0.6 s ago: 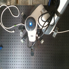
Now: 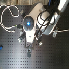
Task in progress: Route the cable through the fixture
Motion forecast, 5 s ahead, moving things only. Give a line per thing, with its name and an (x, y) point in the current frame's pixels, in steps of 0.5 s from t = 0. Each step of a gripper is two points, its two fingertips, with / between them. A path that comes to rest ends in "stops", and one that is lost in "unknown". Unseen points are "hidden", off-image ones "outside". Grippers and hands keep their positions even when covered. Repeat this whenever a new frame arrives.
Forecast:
white cable: (21, 25) (22, 25) (23, 25) (23, 25) (22, 24) (22, 23) (23, 23) (24, 23) stops
robot's right gripper: (32, 30)/(32, 29) (32, 30)/(32, 29) (34, 32)/(34, 31) (34, 31)/(35, 31) (34, 29)/(34, 29) (33, 29)/(34, 28) (33, 29)/(33, 29) (35, 29)/(35, 29) (35, 29)/(35, 29) (35, 29)/(35, 28) (34, 28)/(35, 28)

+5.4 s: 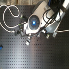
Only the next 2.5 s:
robot's right gripper: (35, 28)/(35, 28) (35, 28)/(35, 28) (35, 28)/(35, 27) (35, 27)/(36, 27) (35, 27)/(36, 27) (35, 26)/(36, 26)

